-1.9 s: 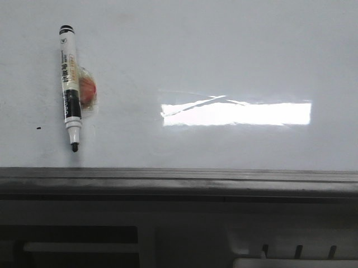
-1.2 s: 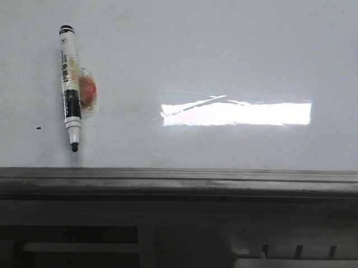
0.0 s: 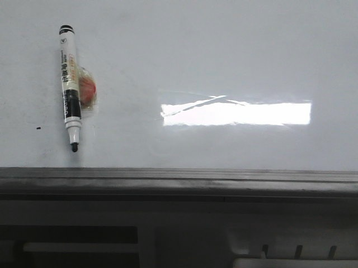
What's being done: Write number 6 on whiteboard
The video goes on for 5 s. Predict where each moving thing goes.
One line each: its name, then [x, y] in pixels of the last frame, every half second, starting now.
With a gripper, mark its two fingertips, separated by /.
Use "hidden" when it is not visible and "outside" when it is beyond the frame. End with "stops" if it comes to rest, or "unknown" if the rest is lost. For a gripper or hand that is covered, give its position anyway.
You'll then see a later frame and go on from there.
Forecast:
black-and-white marker with taped red magnet: [71, 88] [71, 88] [71, 88] [71, 88] [71, 88] [71, 88] [71, 88] [71, 88] [76, 87] [81, 78] [103, 67]
left gripper: outside outside outside outside outside outside [66, 76]/[35, 95] [84, 101]/[61, 113] [90, 110]/[72, 113] [73, 115]/[66, 95] [80, 116]/[81, 75]

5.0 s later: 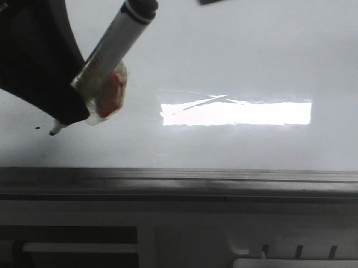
black-and-white marker with taped red magnet: [103, 67] [108, 65] [112, 64] [108, 85] [104, 110] [114, 107] [171, 69] [262, 18] [253, 11] [248, 43] [244, 80]
left gripper: [80, 116]/[81, 75] [85, 114]/[84, 74] [90, 111]/[87, 72] [85, 126]/[79, 96] [82, 143]/[71, 122] [91, 140]/[81, 114] outside outside outside outside outside
right gripper: [200, 2]/[210, 0] [150, 25]/[161, 16] [100, 48]/[113, 33] [86, 73]/[102, 59] [82, 99]/[101, 85] [93, 96]/[112, 84] [165, 55]/[181, 50] [288, 6]/[299, 0] outside [246, 28]/[261, 27] [243, 68]/[257, 65]

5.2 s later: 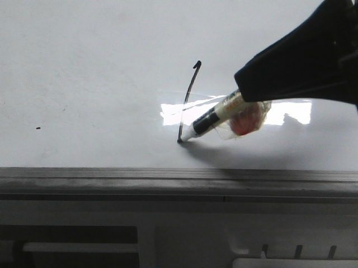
black-and-white marker with taped red magnet: [243, 99] [275, 87] [268, 74] [240, 66] [219, 36] [201, 16] [201, 99] [202, 103] [199, 90] [193, 83] [181, 86]
left gripper: outside outside outside outside outside outside [63, 94]/[79, 59] [150, 134]/[161, 90] [136, 141]/[151, 92] [149, 131]/[153, 84] [164, 141]/[157, 92]
right gripper: [241, 88]/[255, 84] [277, 74]/[291, 70] [270, 61]/[284, 57] [238, 53]/[253, 50] outside outside [203, 82]/[217, 70] [204, 86]/[218, 72] [200, 73]/[215, 63] [193, 65]/[208, 57] [180, 66]/[196, 58]

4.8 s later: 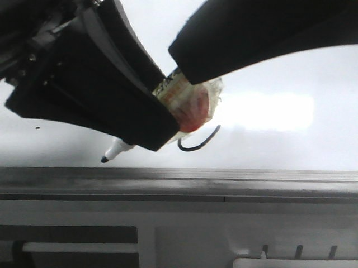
black-and-white marker with taped red magnet: [182, 87] [177, 85] [176, 88] [179, 84] [187, 73] [172, 59] [123, 49] [113, 54] [115, 54] [122, 66] [122, 68]
left gripper: [167, 138]/[161, 89] [158, 147]/[147, 98] [155, 152]/[144, 100] [155, 153]/[144, 101] [163, 148]/[149, 97] [164, 122]/[143, 86] [136, 86]/[110, 78] [129, 86]/[95, 91] [130, 87]/[96, 93] [136, 84]/[104, 90] [144, 70]/[118, 76]
right gripper: [181, 67]/[197, 59] [176, 64]/[193, 56] [172, 70]/[192, 57] [172, 48]/[197, 33] [180, 7]/[204, 0] outside outside outside outside outside outside

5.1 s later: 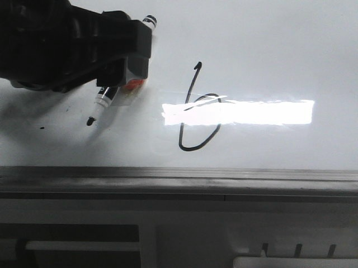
left gripper: [145, 67]/[120, 74] [149, 50]/[122, 55] outside outside outside outside outside outside outside outside outside

